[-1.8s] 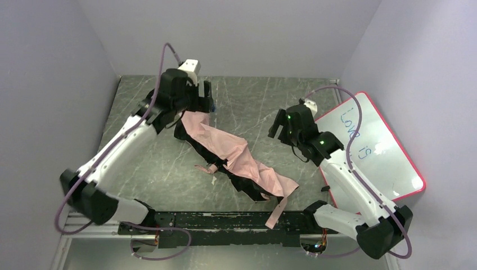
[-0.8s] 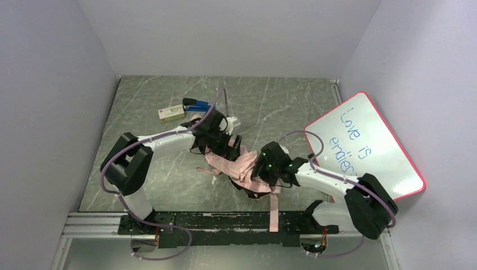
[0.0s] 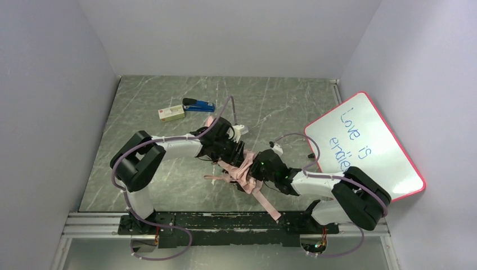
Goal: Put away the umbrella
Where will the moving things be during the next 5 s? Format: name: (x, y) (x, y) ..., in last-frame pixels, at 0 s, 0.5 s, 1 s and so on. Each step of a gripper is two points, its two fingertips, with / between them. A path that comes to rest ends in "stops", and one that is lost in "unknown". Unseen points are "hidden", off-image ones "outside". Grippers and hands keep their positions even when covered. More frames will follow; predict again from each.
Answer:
pink and black folding umbrella: (235, 159) (238, 161) (236, 151) (236, 142) (236, 142) (236, 148) (236, 151) (236, 153) stops
robot's left gripper: (242, 166)/(246, 169) (244, 166)/(245, 167) (233, 149)/(234, 151) (233, 137)/(234, 138) (241, 144)/(242, 146) (242, 160)/(242, 161) (239, 158)/(239, 161) (241, 141)/(250, 158) (212, 145)/(233, 157) (200, 172)/(201, 172) (213, 166)/(213, 166)
robot's right gripper: (244, 168)/(246, 169) (248, 159)/(258, 163) (264, 161)/(276, 166) (261, 168)/(273, 172) (279, 149)/(291, 153) (296, 120)/(311, 125) (274, 110)/(294, 112) (277, 110)/(292, 113) (261, 124)/(276, 126) (258, 144)/(268, 144) (251, 151)/(259, 151)

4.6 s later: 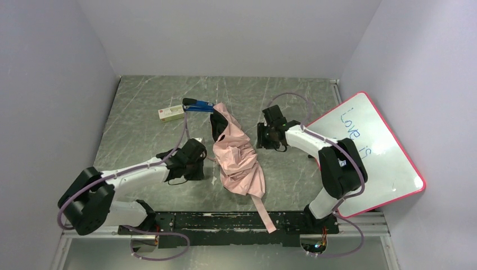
pink and black folding umbrella: (237, 154) (234, 154) (223, 152) (223, 152) (223, 152) (223, 155) (222, 157) (225, 153) (233, 145) stops
robot's left gripper: (203, 177)/(204, 177) (212, 161)/(212, 161) (203, 149)/(204, 149) (192, 135)/(194, 135) (193, 137)/(195, 137) (192, 138)/(194, 138) (191, 138)/(194, 138) (190, 132)/(194, 132) (189, 131)/(193, 131) (191, 123)/(196, 124) (210, 113)/(219, 107)
robot's right gripper: (257, 147)/(265, 147) (250, 151)/(258, 151) (243, 152)/(252, 151) (244, 129)/(260, 124) (227, 131)/(238, 122) (223, 161)/(232, 149) (224, 168)/(232, 152) (228, 160)/(230, 156) (237, 149)/(241, 142) (225, 141)/(241, 127) (202, 129)/(218, 112)

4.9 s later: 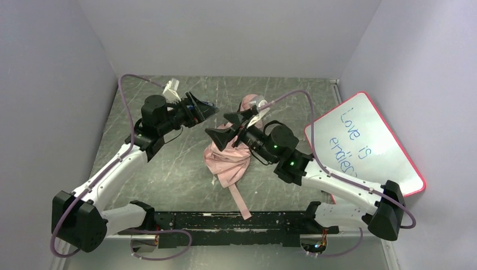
robot's left gripper: (207, 114)/(217, 109) (223, 109)/(225, 102) (225, 109)/(229, 104) (223, 109)/(228, 105) (223, 109)/(229, 105) (188, 86)/(196, 81) (183, 91)/(192, 85) (181, 89)/(190, 83) (183, 85)/(192, 79) (184, 76)/(195, 69) (179, 79)/(189, 71)
robot's right gripper: (206, 128)/(223, 114) (181, 149)/(181, 121) (173, 151)/(174, 122) (174, 149)/(179, 120) (174, 148)/(178, 120) (208, 108)/(227, 109) (188, 111)/(206, 120) (174, 113)/(192, 119) (175, 114)/(191, 121) (174, 105)/(188, 114) (170, 111)/(184, 120)

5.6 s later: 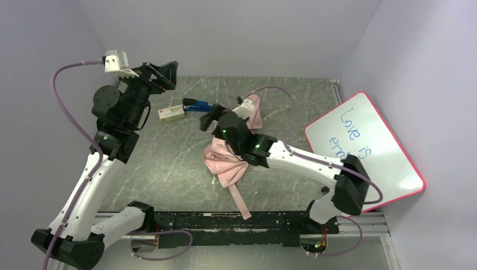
pink and black folding umbrella: (234, 145) (234, 145) (234, 145) (233, 146) (230, 147) (228, 149) (225, 152) (223, 154) stops
robot's left gripper: (153, 64)/(176, 62) (157, 87)/(182, 89) (173, 89)/(194, 96) (176, 92)/(196, 101) (175, 94)/(194, 105) (169, 94)/(189, 105) (171, 95)/(190, 108) (188, 93)/(200, 110) (209, 120)/(210, 141) (208, 135)/(201, 156) (205, 134)/(203, 158)
robot's right gripper: (202, 117)/(222, 124) (240, 129)/(260, 125) (237, 142)/(251, 132) (236, 151)/(246, 141) (235, 149)/(240, 143) (231, 149)/(234, 142) (231, 153)/(232, 147) (228, 155)/(228, 150) (227, 157)/(227, 152) stops

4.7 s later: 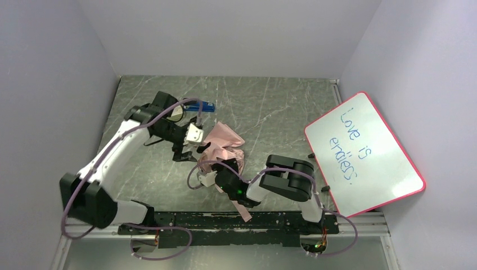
robot's left gripper: (203, 138)/(198, 161) (209, 138)/(207, 162) (211, 137)/(210, 160) (214, 137)/(211, 159) (221, 136)/(218, 156) (224, 142)/(220, 161) (224, 145)/(220, 164) (223, 151)/(219, 168) (221, 159)/(220, 167) (221, 157)/(221, 165) (220, 155)/(221, 162)
robot's right gripper: (227, 158)/(227, 153) (227, 159)/(227, 154) (227, 159)/(227, 154) (227, 159)/(226, 155) (226, 161)/(226, 156) (226, 161)/(226, 157) (226, 161)/(226, 158) (226, 162)/(226, 159) (227, 164)/(226, 157) (228, 175)/(230, 166) (228, 181)/(244, 168)

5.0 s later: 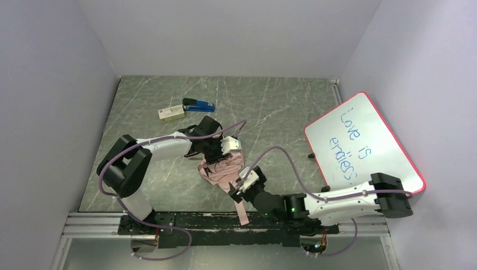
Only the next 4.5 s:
pink and black folding umbrella: (222, 164) (223, 160) (227, 158) (228, 158) stops
robot's left gripper: (220, 155)/(221, 162) (219, 147)/(220, 154) (221, 146)/(222, 153) (227, 147)/(227, 154) (232, 150)/(231, 155) (232, 150)/(232, 155) (232, 150)/(231, 155) (232, 150)/(231, 156) (231, 145)/(231, 159) (203, 130)/(212, 149)
robot's right gripper: (229, 181)/(245, 168) (258, 144)/(277, 143) (253, 139)/(270, 137) (253, 130)/(268, 125) (248, 142)/(255, 129) (244, 151)/(248, 138) (241, 161)/(244, 148) (240, 165)/(243, 152) (241, 158)/(242, 153) (241, 157)/(243, 152)

